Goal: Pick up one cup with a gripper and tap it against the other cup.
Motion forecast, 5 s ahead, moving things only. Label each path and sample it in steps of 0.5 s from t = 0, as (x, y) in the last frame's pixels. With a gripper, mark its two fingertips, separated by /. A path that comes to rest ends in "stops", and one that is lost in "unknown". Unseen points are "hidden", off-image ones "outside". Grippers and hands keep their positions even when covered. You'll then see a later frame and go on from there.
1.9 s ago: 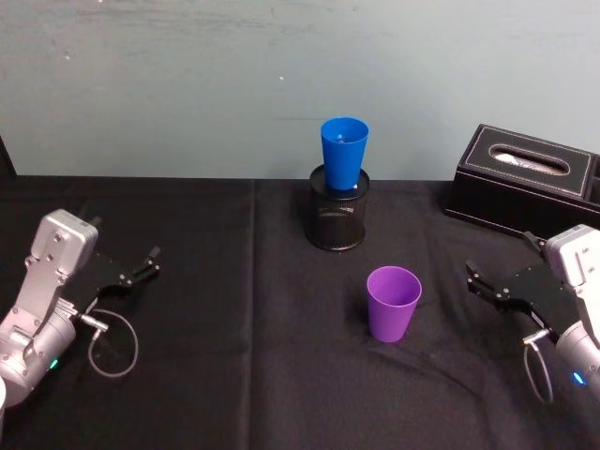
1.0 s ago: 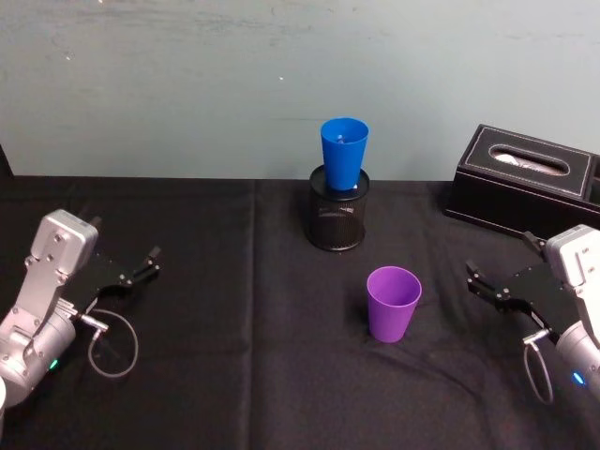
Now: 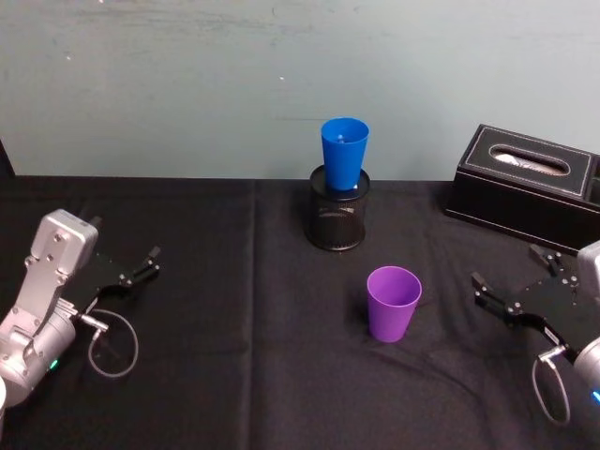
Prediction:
robot's right gripper: (476, 281)/(530, 253) (462, 297)/(514, 269) (445, 317)/(494, 288) (423, 321)/(472, 291) (401, 321)/(448, 289) (384, 321)/(429, 288) (375, 315)/(420, 282) (371, 311)/(415, 280) (369, 309)/(412, 278) (366, 308)/(409, 277) (364, 309)/(407, 277)

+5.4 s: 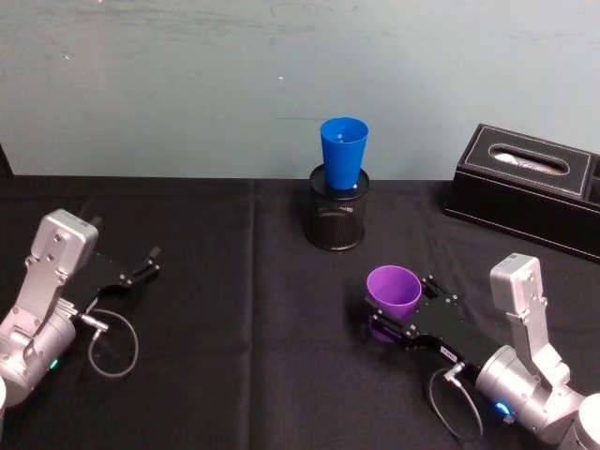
purple plastic cup: (392, 304) (392, 302) (392, 302) (392, 302) (391, 297) (401, 274) (421, 239) (420, 240) (418, 237) (409, 220) (398, 202)
robot's right gripper: (366, 306)/(404, 279) (369, 303)/(401, 280) (369, 303)/(401, 280) (369, 303)/(401, 280) (369, 302)/(401, 279) (378, 277)/(411, 256) (397, 239)/(433, 219) (397, 239)/(433, 219) (395, 239)/(432, 218) (387, 219)/(422, 200) (376, 198)/(410, 181)

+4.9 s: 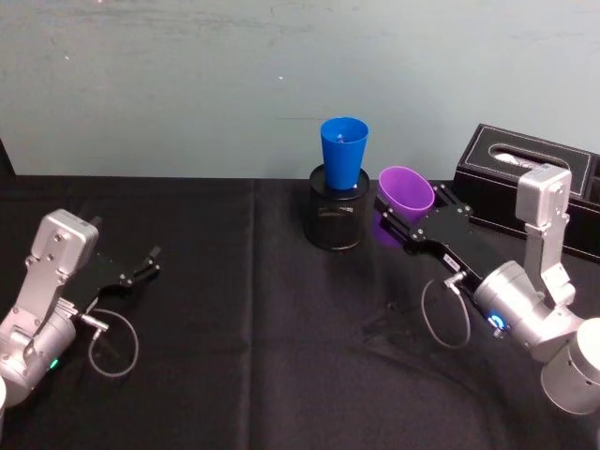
purple plastic cup: (400, 204) (391, 190) (386, 181) (383, 172) (380, 167) (376, 164) (373, 161) (373, 159) (377, 159) (383, 163) (391, 173)
robot's right gripper: (378, 203)/(413, 185) (369, 188)/(403, 171) (363, 179)/(398, 162) (362, 170)/(396, 153) (359, 165)/(392, 148) (354, 161)/(388, 145) (351, 159)/(384, 142) (350, 155)/(383, 138) (353, 152)/(386, 136) (360, 159)/(393, 142) (370, 170)/(403, 152)

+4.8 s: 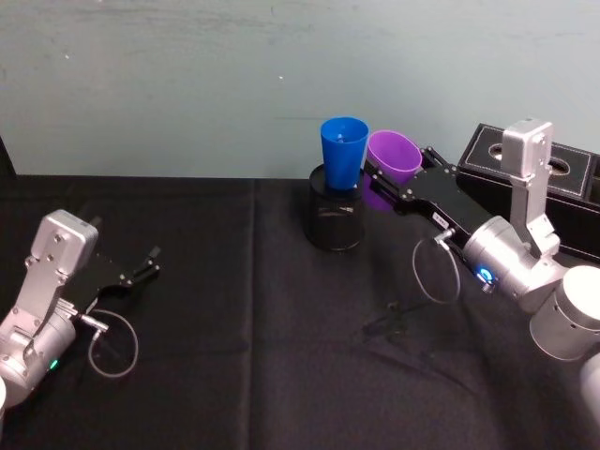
purple plastic cup: (389, 169) (395, 179) (395, 179) (396, 180) (396, 182) (404, 197) (409, 225) (409, 253) (409, 270) (406, 281) (400, 290)
robot's right gripper: (367, 166)/(400, 148) (372, 178)/(405, 159) (373, 179)/(407, 160) (373, 178)/(407, 159) (373, 180)/(406, 161) (380, 194)/(413, 174) (387, 223)/(420, 202) (387, 251)/(419, 230) (386, 269)/(418, 247) (384, 281)/(415, 258) (379, 290)/(409, 267)

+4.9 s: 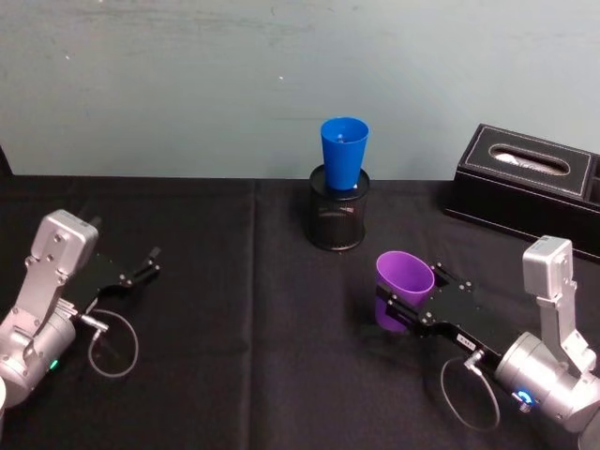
purple plastic cup: (401, 290) (396, 292) (391, 293) (388, 296) stops
robot's right gripper: (380, 290)/(410, 267) (374, 291)/(404, 267) (370, 294)/(399, 270) (367, 297)/(397, 274) (366, 298)/(395, 275) (366, 299)/(395, 276) (366, 299)/(395, 276) (366, 298)/(395, 275) (366, 298)/(395, 275) (363, 302)/(399, 273) (362, 304)/(402, 272)

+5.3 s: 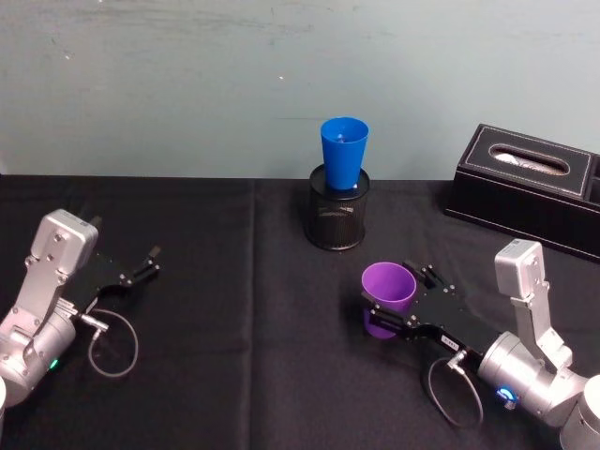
robot's right gripper: (363, 301)/(403, 270) (363, 291)/(404, 258) (363, 282)/(405, 247) (364, 282)/(406, 247) (380, 269)/(424, 239) (403, 255)/(450, 231) (420, 246)/(469, 226) (430, 251)/(479, 234) (427, 262)/(475, 245) (426, 266)/(474, 250) (426, 267)/(474, 250)

